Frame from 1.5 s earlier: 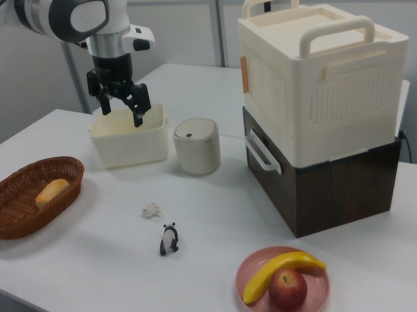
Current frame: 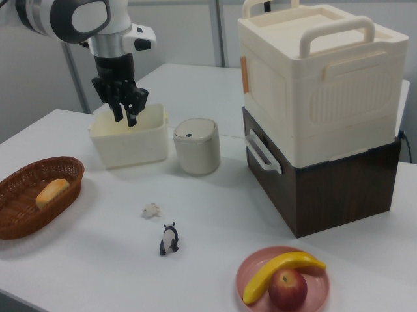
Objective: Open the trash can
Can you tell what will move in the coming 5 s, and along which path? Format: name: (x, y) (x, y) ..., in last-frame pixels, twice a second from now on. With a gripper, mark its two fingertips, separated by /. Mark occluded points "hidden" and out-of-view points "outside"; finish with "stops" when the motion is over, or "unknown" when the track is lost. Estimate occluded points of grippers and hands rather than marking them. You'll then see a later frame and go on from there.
gripper: (134, 125)/(121, 121) (141, 117)/(141, 117) (174, 115)/(174, 115) (194, 121)/(194, 121) (191, 129)/(190, 129) (191, 128)/(191, 128) (192, 136)/(192, 136) (193, 135)/(193, 135) (195, 131)/(195, 131) (194, 131)/(194, 131) (188, 131)/(188, 131)

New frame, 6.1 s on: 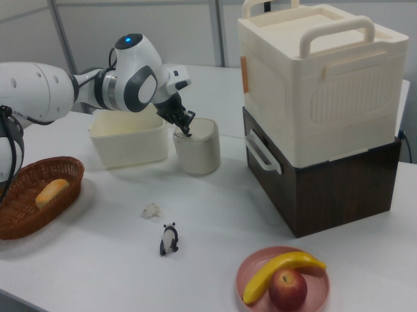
small white lidded trash can: (197, 146) (197, 146) (197, 146) (197, 146) (197, 146) (197, 146) (197, 146) (197, 144) (197, 141) stops
gripper: (189, 132)/(189, 132) (189, 129)/(189, 129) (190, 130)/(190, 130) (191, 132)/(191, 132) (191, 133)/(191, 133) (191, 134)/(191, 134) (191, 133)/(190, 133) (175, 114)/(174, 114) (156, 124)/(145, 122) (163, 115)/(138, 109) (162, 107)/(138, 96)

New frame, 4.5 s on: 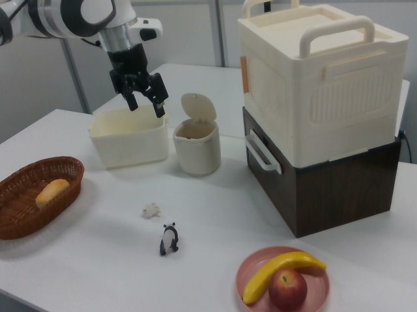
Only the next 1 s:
gripper: (162, 115)/(138, 110) (162, 107)/(138, 96) (160, 109)/(136, 98)

